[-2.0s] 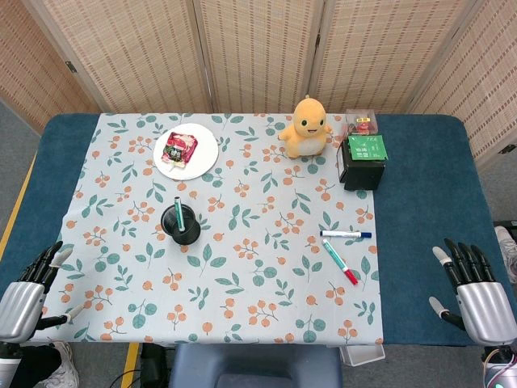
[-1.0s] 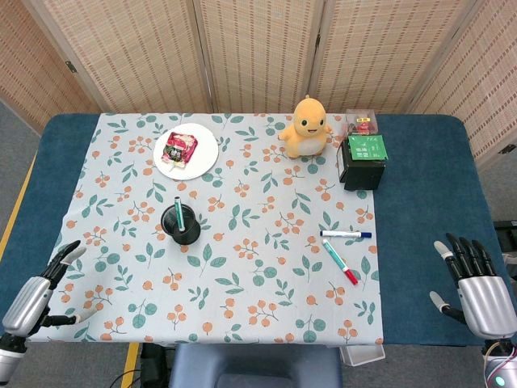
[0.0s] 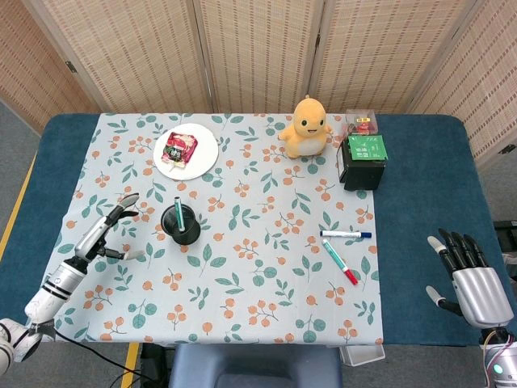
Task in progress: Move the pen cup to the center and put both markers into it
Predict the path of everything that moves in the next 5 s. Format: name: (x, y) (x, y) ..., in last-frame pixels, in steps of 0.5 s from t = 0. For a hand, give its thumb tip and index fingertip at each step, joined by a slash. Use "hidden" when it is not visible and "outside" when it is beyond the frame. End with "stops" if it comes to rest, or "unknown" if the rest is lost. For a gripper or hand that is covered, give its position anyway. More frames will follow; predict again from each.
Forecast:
black pen cup: (181, 225) (181, 225) (181, 225) (185, 226) (191, 231) (186, 227) (206, 231) (239, 239) (260, 246) (265, 249) (267, 252)
green marker: (179, 215) (179, 215) (179, 215) (185, 217) (190, 224) (186, 218) (208, 223) (244, 233) (266, 243) (272, 246) (274, 248)
left robot hand: (144, 252)/(138, 196) (160, 243)/(155, 192) (181, 244)/(179, 194) (195, 242)/(191, 192) (201, 245)/(201, 202) (196, 241)/(196, 206) (216, 248)/(218, 212) (248, 258)/(255, 222) (267, 266)/(277, 231) (274, 269)/(282, 233) (276, 272)/(283, 222)
right robot hand: (427, 286)/(428, 237) (427, 280)/(430, 232) (432, 279)/(435, 230) (439, 277)/(445, 229) (443, 276)/(451, 228) (441, 277)/(448, 229) (441, 279)/(447, 228) (447, 280)/(453, 229) (451, 283)/(458, 231) stops

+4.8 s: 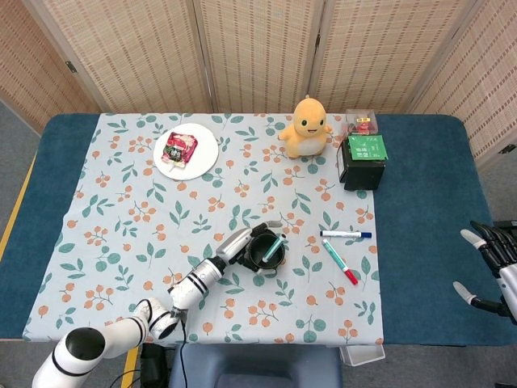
left robot hand: (275, 271)/(283, 224) (277, 273)/(283, 219) (254, 274)/(261, 217) (166, 285)/(167, 224) (87, 293)/(80, 233) (82, 280)/(64, 226) (83, 276)/(64, 224) (83, 273)/(64, 222) stops
right robot hand: (454, 282)/(461, 230) (452, 281)/(459, 230) (450, 280)/(456, 230) (435, 283)/(435, 234) (414, 272)/(407, 228) (380, 272)/(359, 250) (364, 270)/(345, 252) (351, 269)/(334, 253) (346, 267)/(331, 256) (344, 266)/(332, 258) (343, 267)/(333, 262)

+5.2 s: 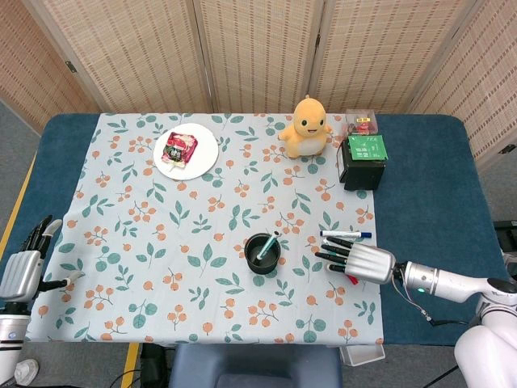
teal marker with red cap: (340, 262) (338, 262) (335, 263) (335, 263) (335, 263) (334, 263) (334, 262) (337, 260) (337, 254) (309, 254) (272, 239)
right robot hand: (343, 268)/(334, 264) (341, 273)/(331, 271) (340, 270)/(329, 264) (339, 269)/(328, 266) (339, 270)/(331, 268) (339, 270)/(330, 268) (339, 270)/(330, 268) (339, 269)/(332, 268) (339, 265)/(333, 261) (311, 266)/(308, 255) (271, 245)/(270, 234)

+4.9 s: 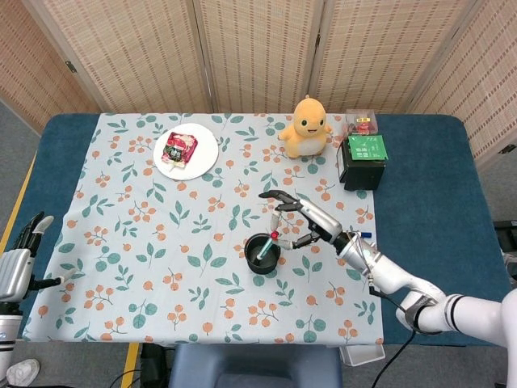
teal marker with red cap: (275, 236) (259, 251) (265, 254) (262, 259) stops
left robot hand: (76, 269)/(53, 217) (71, 270)/(47, 217) (69, 269)/(44, 216) (70, 269)/(46, 216) (74, 269)/(51, 216) (78, 273)/(57, 217) (74, 273)/(51, 217) (71, 273)/(47, 216) (69, 273)/(44, 215) (66, 272)/(40, 215) (64, 272)/(36, 215)
right robot hand: (275, 242)/(273, 230) (257, 258)/(258, 248) (267, 263)/(263, 251) (283, 252)/(267, 207) (328, 234)/(315, 205) (360, 238)/(359, 223) (341, 238)/(338, 230) (334, 236)/(331, 229) (330, 235)/(327, 228) stops

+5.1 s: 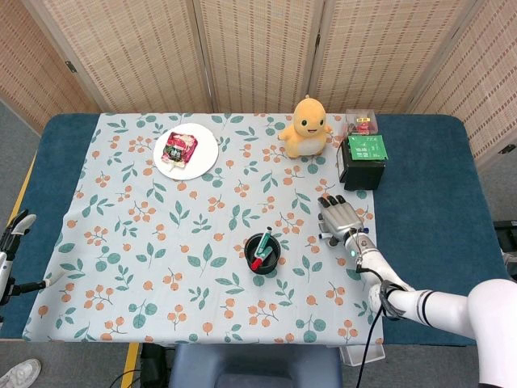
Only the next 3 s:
white marker with blue cap: (344, 234) (320, 235) (282, 243) (262, 246) (258, 247) (269, 243) (268, 244)
left robot hand: (63, 272)/(36, 215) (64, 272)/(36, 215) (62, 272)/(33, 215) (59, 271)/(28, 215) (54, 271)/(20, 214) (57, 272)/(24, 215) (69, 275)/(51, 219)
right robot hand: (327, 238)/(325, 232) (305, 239)/(303, 232) (271, 245)/(269, 235) (253, 246)/(252, 236) (246, 248)/(246, 238) (285, 251)/(274, 192) (393, 251)/(385, 196)

